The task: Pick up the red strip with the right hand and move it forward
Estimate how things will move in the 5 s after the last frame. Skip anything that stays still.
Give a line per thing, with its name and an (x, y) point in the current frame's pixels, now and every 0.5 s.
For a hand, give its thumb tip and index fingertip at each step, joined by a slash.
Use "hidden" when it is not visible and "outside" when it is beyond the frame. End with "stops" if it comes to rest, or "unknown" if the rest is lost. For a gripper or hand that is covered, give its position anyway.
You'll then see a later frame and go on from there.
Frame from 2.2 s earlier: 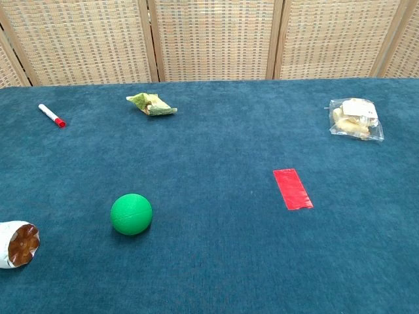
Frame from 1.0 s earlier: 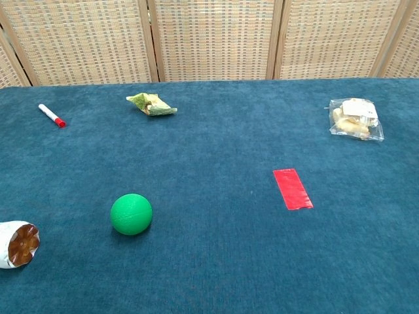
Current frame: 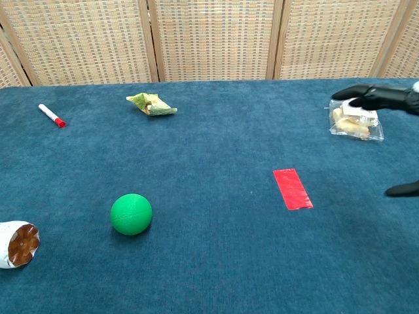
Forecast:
right robot hand: (386, 193)/(332, 97) (329, 195)/(291, 114) (309, 198)/(279, 126) (299, 202)/(272, 134) (295, 203)/(271, 138) (293, 206)/(269, 142) (293, 209)/(271, 148) (293, 212)/(273, 153) (293, 179)/(273, 129) (296, 175)/(276, 121) (299, 197)/(277, 136)

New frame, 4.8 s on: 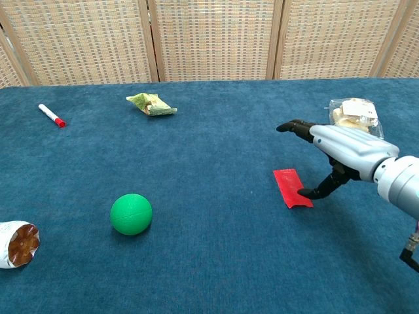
red strip: (293, 188) (293, 188) (293, 188) (291, 186) (291, 186) (291, 186) (291, 186) (291, 186) (289, 181) (286, 161) (287, 130)
right robot hand: (298, 192)/(277, 129) (301, 206)/(278, 146) (295, 207)/(277, 155) (293, 201)/(276, 159) (297, 204)/(293, 187) (297, 203)/(295, 190) (297, 202)/(299, 194) (297, 201)/(299, 195) (291, 188)/(293, 181) (282, 153)/(284, 148) (292, 118)/(295, 113)

